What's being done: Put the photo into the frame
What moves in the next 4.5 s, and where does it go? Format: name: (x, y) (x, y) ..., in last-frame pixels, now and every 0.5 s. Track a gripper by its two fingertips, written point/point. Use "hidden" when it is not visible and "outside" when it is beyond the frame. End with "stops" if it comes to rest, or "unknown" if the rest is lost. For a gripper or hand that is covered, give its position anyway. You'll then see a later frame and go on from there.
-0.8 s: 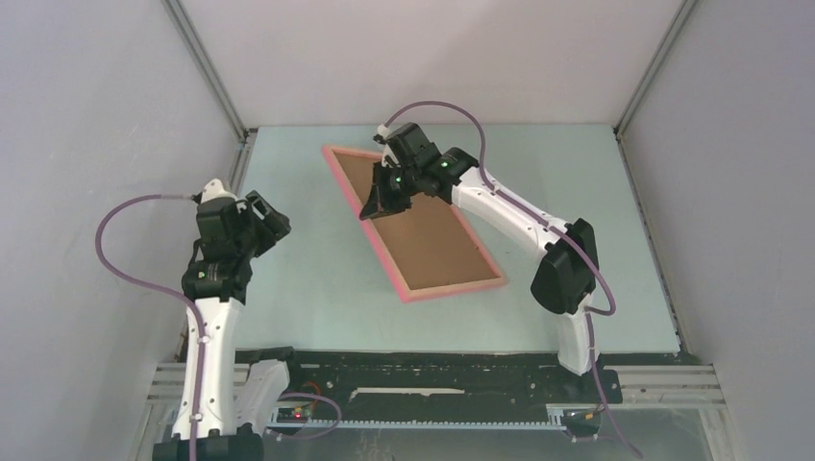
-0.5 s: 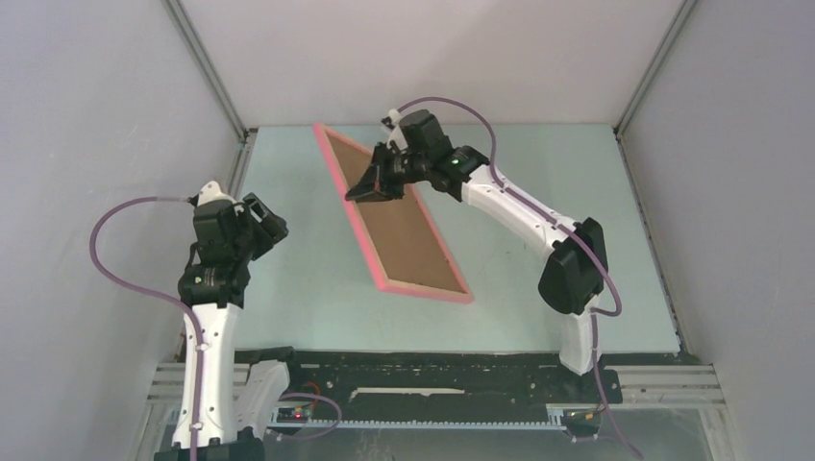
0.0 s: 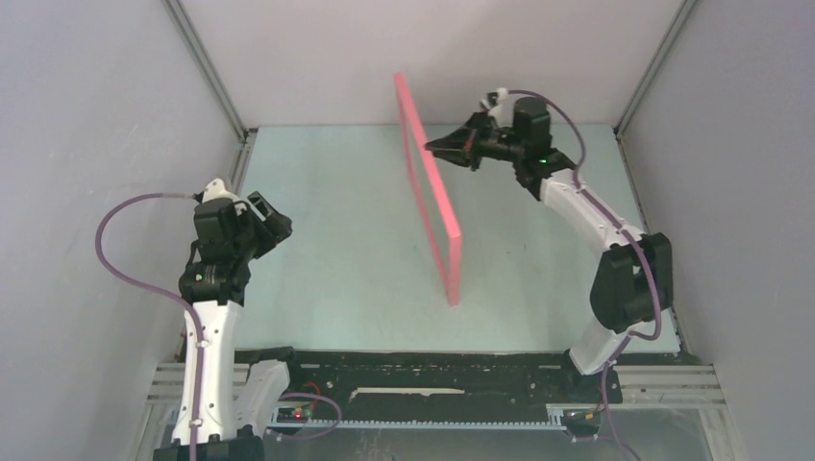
pink picture frame with photo: (429, 192) (458, 200) (409, 235) (409, 236) (428, 231) (481, 216) (534, 199) (558, 193) stops
robot's left gripper: (263, 235)/(286, 219) (288, 234)/(310, 221) (300, 240)/(321, 228) (319, 259)/(341, 244) (357, 247)/(372, 238) (417, 222)/(426, 218) (483, 195)/(490, 189) (501, 200)/(509, 190) (474, 198)/(501, 188) (312, 163)/(345, 168)
robot's right gripper: (428, 150)/(428, 150) (504, 157)/(504, 157) (488, 215)/(488, 215) (472, 227)/(479, 236) (477, 244)/(490, 251) (528, 231)/(540, 242) (587, 215)/(602, 226) (607, 202)/(625, 212) (600, 165)/(636, 179) (512, 194)/(547, 188)

